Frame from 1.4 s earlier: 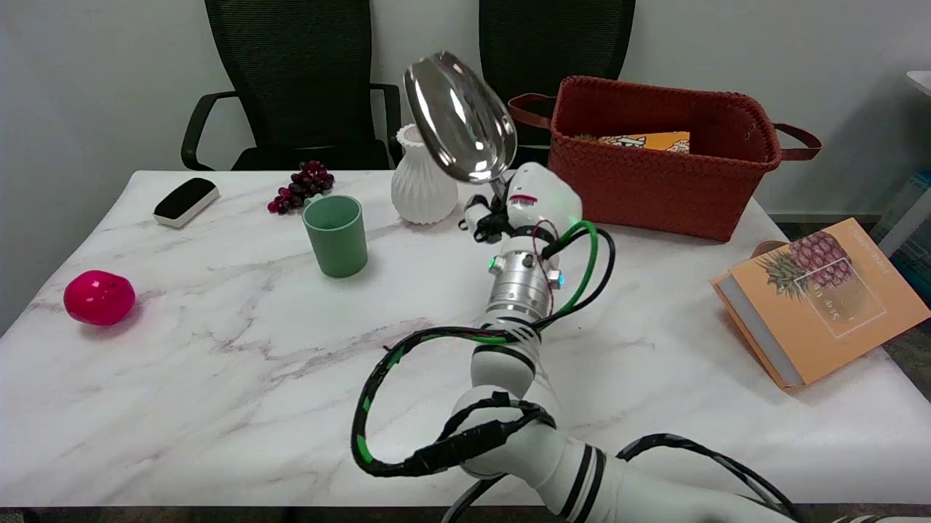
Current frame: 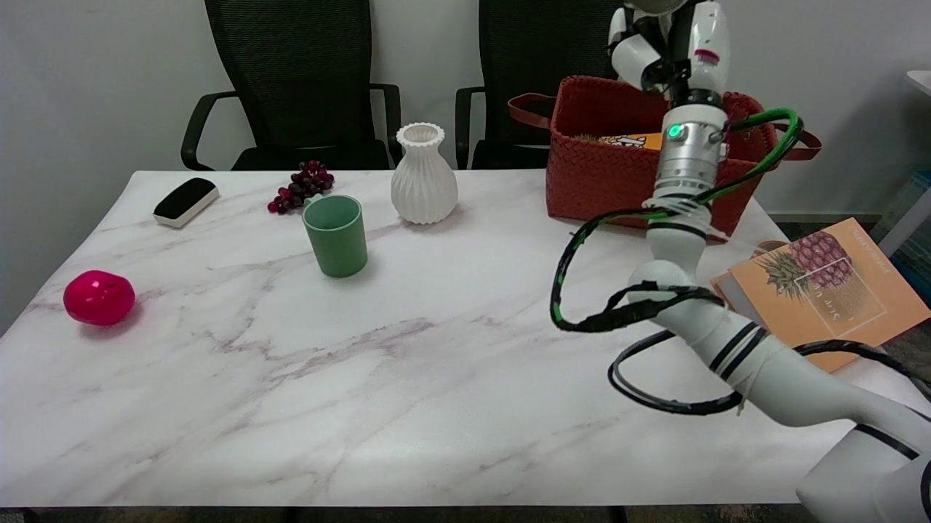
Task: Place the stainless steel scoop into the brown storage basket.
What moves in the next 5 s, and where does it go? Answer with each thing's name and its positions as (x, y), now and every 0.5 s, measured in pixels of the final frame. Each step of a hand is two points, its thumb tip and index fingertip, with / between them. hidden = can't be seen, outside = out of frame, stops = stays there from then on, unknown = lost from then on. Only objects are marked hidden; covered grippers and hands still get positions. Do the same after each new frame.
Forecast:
stainless steel scoop: (656, 3) hidden hidden (659, 20) (664, 46) (672, 75) (674, 87) (658, 118) (646, 137) stops
white five-fingered robot hand: (628, 23)/(663, 17) (651, 6)/(684, 1) (660, 14)/(688, 4) (676, 49)/(696, 34) (692, 93)/(706, 76) (695, 119)/(714, 99) (681, 133)/(716, 105) (655, 136)/(712, 98) (642, 129)/(718, 69) (631, 105)/(717, 27) (569, 77)/(655, 3)

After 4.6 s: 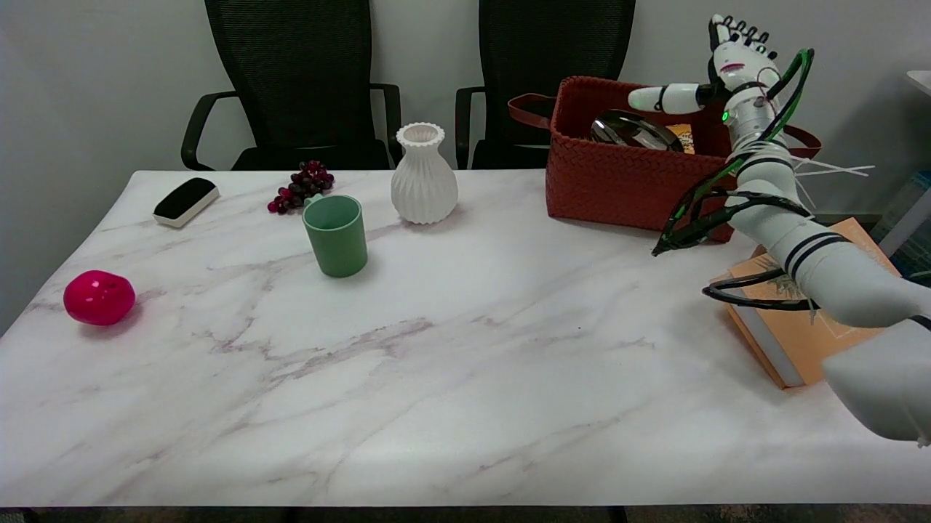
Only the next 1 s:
white five-fingered robot hand: (628, 99)/(716, 17) (554, 71)/(640, 0) (433, 103)/(515, 0)

